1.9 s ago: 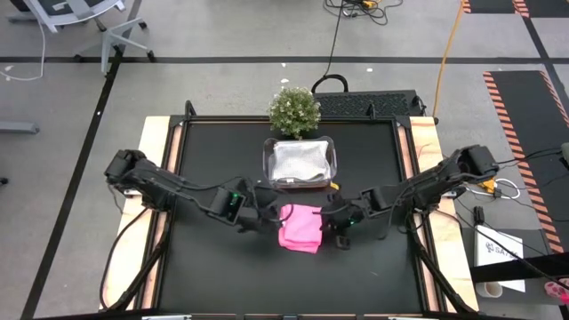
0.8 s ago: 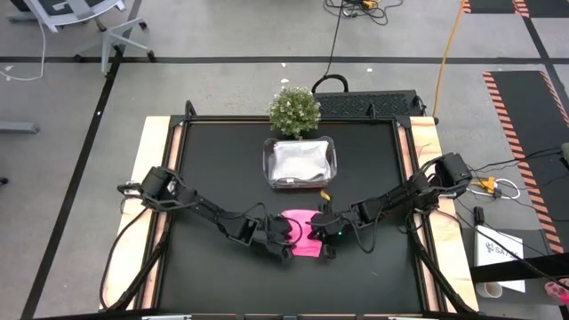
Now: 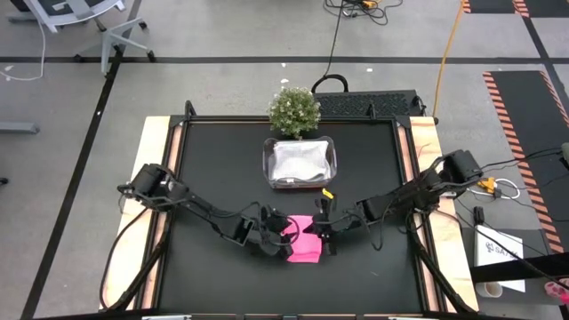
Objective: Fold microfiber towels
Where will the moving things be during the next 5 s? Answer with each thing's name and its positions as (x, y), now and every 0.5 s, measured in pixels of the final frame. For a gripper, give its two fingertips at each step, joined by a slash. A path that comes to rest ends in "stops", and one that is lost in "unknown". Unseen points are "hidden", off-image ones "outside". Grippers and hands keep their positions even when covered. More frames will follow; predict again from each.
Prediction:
robot's left gripper: (292, 225)/(297, 234) (292, 215)/(296, 224) (285, 216)/(289, 225) (284, 216)/(288, 225) (284, 216)/(289, 224) (284, 217)/(289, 225) (284, 216)/(289, 225) (284, 216)/(289, 224) (285, 215)/(290, 223) (297, 220)/(302, 229) (297, 233)/(300, 243)
robot's right gripper: (304, 232)/(304, 232) (294, 225)/(294, 225) (300, 228)/(300, 228) (322, 223)/(322, 223) (302, 222)/(302, 222) (279, 240)/(279, 240) (299, 248)/(299, 247) (318, 251)/(318, 251) (319, 234)/(319, 234) (319, 233)/(319, 233) (313, 220)/(313, 220)

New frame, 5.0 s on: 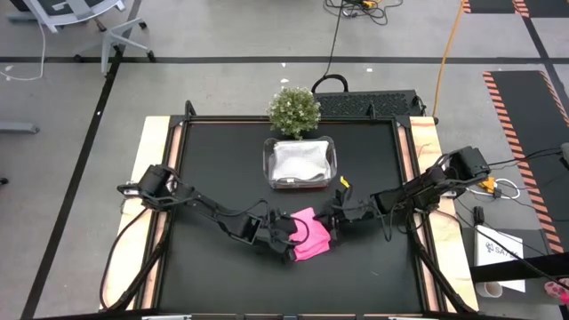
robot's left gripper: (297, 233)/(300, 243) (296, 234)/(300, 243) (292, 242)/(296, 251) (288, 247)/(292, 256) (280, 221)/(286, 230) (277, 214)/(283, 222) (280, 217)/(285, 225) (281, 225)/(287, 232) (278, 244)/(285, 249) (281, 254)/(289, 258) (286, 245)/(293, 250)
robot's right gripper: (313, 220)/(313, 220) (305, 215)/(305, 215) (300, 220)/(300, 220) (299, 218)/(299, 218) (307, 222)/(307, 222) (316, 221)/(316, 220) (318, 223)/(318, 219) (324, 237)/(324, 233) (334, 260)/(333, 257) (334, 263)/(335, 260) (326, 252)/(327, 249)

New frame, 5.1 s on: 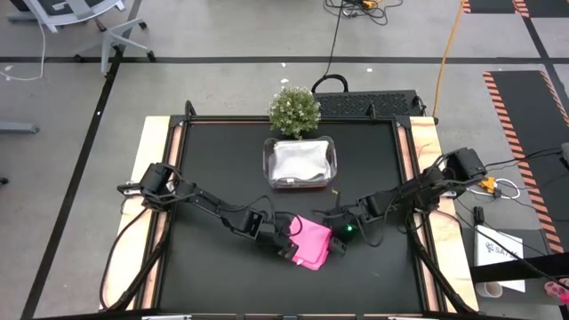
pink microfiber towel: (308, 242) (308, 241) (310, 240) (313, 239) (314, 238) (314, 238) (313, 239) (311, 240) (309, 239) (309, 223) (307, 195)
robot's left gripper: (286, 246)/(293, 251) (287, 242)/(294, 248) (288, 238)/(295, 243) (289, 235)/(296, 241) (288, 235)/(295, 241) (289, 235)/(295, 241) (289, 235)/(295, 241) (290, 234)/(297, 239) (293, 235)/(294, 236) (295, 231)/(296, 231) (300, 209)/(300, 209)
robot's right gripper: (326, 251)/(327, 248) (313, 247)/(313, 245) (318, 243)/(318, 240) (331, 236)/(335, 231) (327, 233)/(330, 231) (334, 229)/(340, 224) (326, 235)/(331, 230) (326, 242)/(331, 236) (327, 236)/(327, 236) (323, 232)/(323, 232) (318, 206)/(318, 206)

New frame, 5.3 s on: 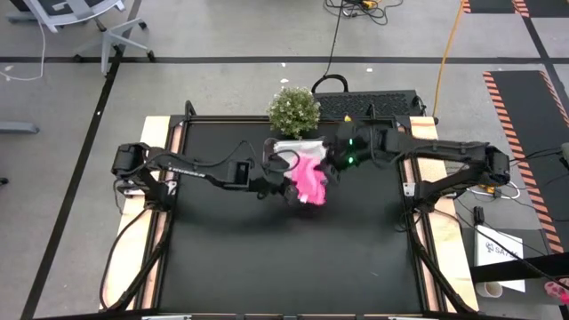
pink microfiber towel: (307, 179) (304, 162) (303, 161) (303, 161) (303, 162) (302, 163) (302, 163) (300, 164) (298, 164) stops
robot's left gripper: (296, 184)/(296, 184) (292, 165)/(292, 165) (289, 171)/(290, 171) (290, 171)/(290, 171) (289, 172)/(292, 175) (285, 153)/(290, 158) (289, 153)/(294, 157) (280, 153)/(286, 157) (277, 152)/(282, 156) (285, 152)/(290, 157) (278, 151)/(283, 155)
robot's right gripper: (314, 171)/(314, 171) (313, 150)/(313, 150) (311, 147)/(311, 147) (314, 157)/(314, 156) (314, 153)/(317, 146) (308, 164)/(310, 158) (307, 154)/(308, 152) (313, 157)/(313, 155) (315, 152)/(315, 150) (308, 162)/(309, 160) (307, 161)/(307, 160)

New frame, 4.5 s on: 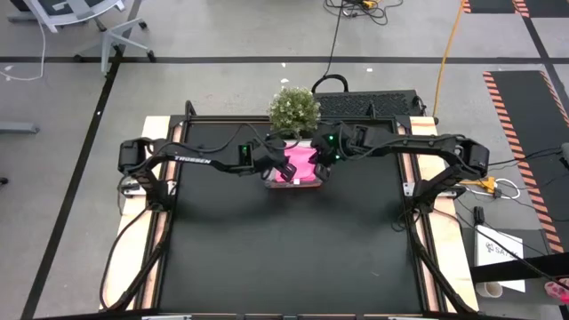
robot's left gripper: (285, 152)/(290, 157) (278, 151)/(283, 155) (273, 146)/(279, 150) (259, 151)/(262, 154) (262, 156)/(263, 156) (254, 160)/(254, 161) (247, 156)/(247, 157) stops
robot's right gripper: (308, 162)/(309, 160) (307, 161)/(307, 160) (305, 166)/(306, 164) (313, 159)/(313, 159) (299, 177)/(299, 177) (285, 177)/(285, 177) (285, 175)/(285, 175) (287, 167)/(287, 167) (299, 176)/(299, 176) (296, 169)/(296, 169) (294, 157)/(294, 157)

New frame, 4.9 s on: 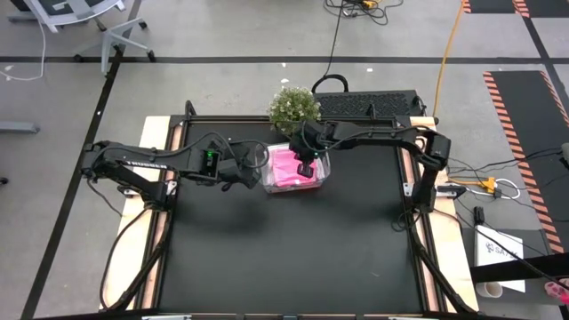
robot's left gripper: (248, 156)/(248, 157) (247, 160)/(247, 160) (244, 171)/(244, 171) (245, 165)/(245, 165) (251, 155)/(251, 155) (253, 162)/(253, 162) (238, 161)/(238, 161) (235, 163)/(235, 163) (236, 163)/(237, 163) (236, 169)/(236, 169) (230, 168)/(230, 168)
robot's right gripper: (294, 158)/(294, 158) (301, 153)/(301, 153) (343, 162)/(343, 162) (328, 168)/(328, 168) (324, 175)/(324, 175) (327, 172)/(327, 172) (332, 164)/(332, 164) (327, 164)/(327, 164) (322, 172)/(322, 172) (327, 169)/(327, 169) (359, 160)/(359, 160)

